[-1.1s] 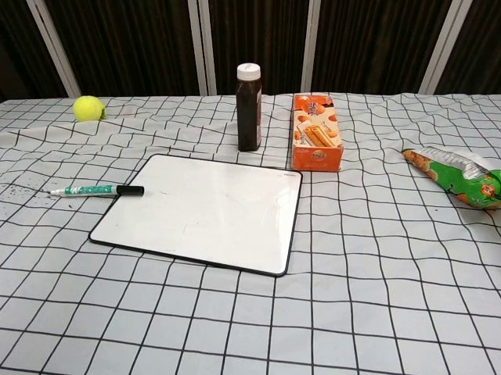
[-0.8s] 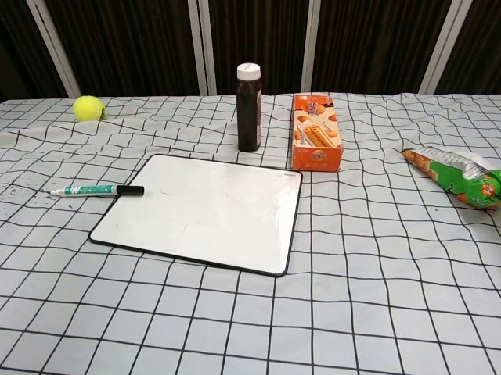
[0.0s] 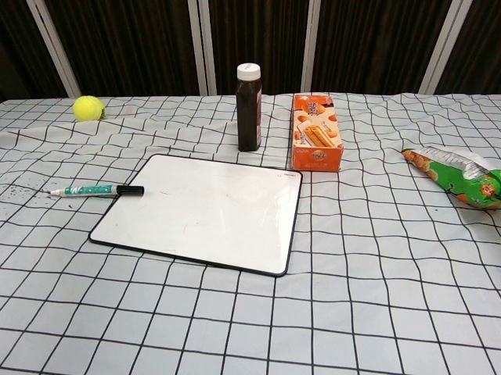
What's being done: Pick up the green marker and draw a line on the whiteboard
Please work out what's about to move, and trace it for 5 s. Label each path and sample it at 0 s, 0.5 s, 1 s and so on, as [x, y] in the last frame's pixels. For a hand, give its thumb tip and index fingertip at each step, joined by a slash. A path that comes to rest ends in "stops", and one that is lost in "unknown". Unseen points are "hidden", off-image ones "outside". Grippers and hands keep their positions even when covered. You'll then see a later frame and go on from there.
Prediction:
green marker with black cap: [96, 191] [96, 191] [96, 191] [101, 183] [135, 158] [200, 134] [243, 150] [253, 157] [257, 170] [253, 166] [246, 148]
robot hand with orange thumb: outside [45, 180]/[51, 155] [99, 194]/[102, 177] [114, 190]/[114, 175] [147, 162]/[145, 148] [210, 135]/[205, 124] [253, 150]/[246, 139] [263, 157]/[256, 145] [267, 170]/[260, 156] [263, 167]/[256, 154] [256, 149]/[249, 137]

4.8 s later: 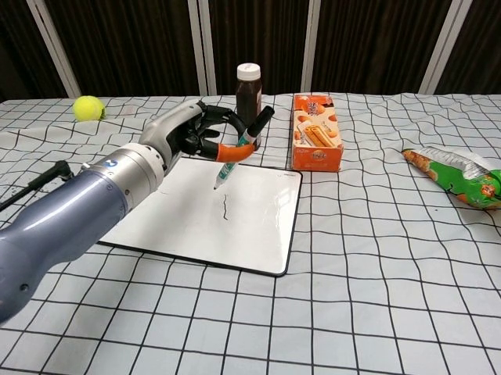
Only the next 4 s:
green marker with black cap: [243, 147] [250, 151] [255, 156] [232, 161] [170, 137] [115, 124] [97, 145] [87, 173] [81, 190]
robot hand with orange thumb: [254, 148]/[246, 136] [260, 151]/[254, 138] [265, 156]/[260, 144] [242, 161]/[237, 148] [180, 138]/[176, 125] [126, 128]/[123, 113] outside outside outside

